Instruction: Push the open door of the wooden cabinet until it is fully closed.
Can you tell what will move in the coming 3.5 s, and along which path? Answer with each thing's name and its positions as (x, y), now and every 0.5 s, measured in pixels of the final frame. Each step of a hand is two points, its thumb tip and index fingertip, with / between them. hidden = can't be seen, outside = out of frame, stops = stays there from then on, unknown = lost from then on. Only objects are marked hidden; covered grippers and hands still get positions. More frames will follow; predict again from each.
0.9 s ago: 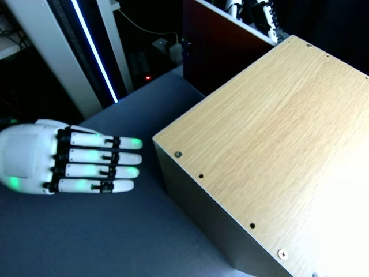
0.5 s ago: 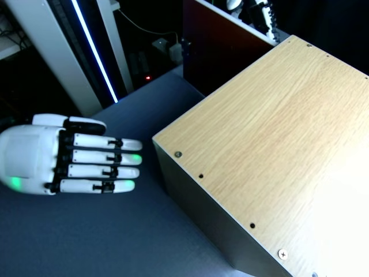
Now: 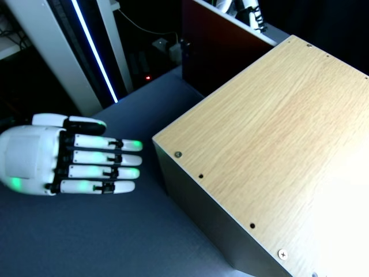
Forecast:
red-brown cabinet door: (221, 59) (209, 69) (205, 78) (200, 87) (197, 93) hidden hidden hidden
right robot hand: (221, 13)/(257, 35) (208, 21)/(243, 45) (203, 29)/(237, 52) (199, 37)/(231, 58) (195, 45)/(227, 65) (195, 48)/(227, 74) (201, 47)/(235, 73) (209, 41)/(247, 64)

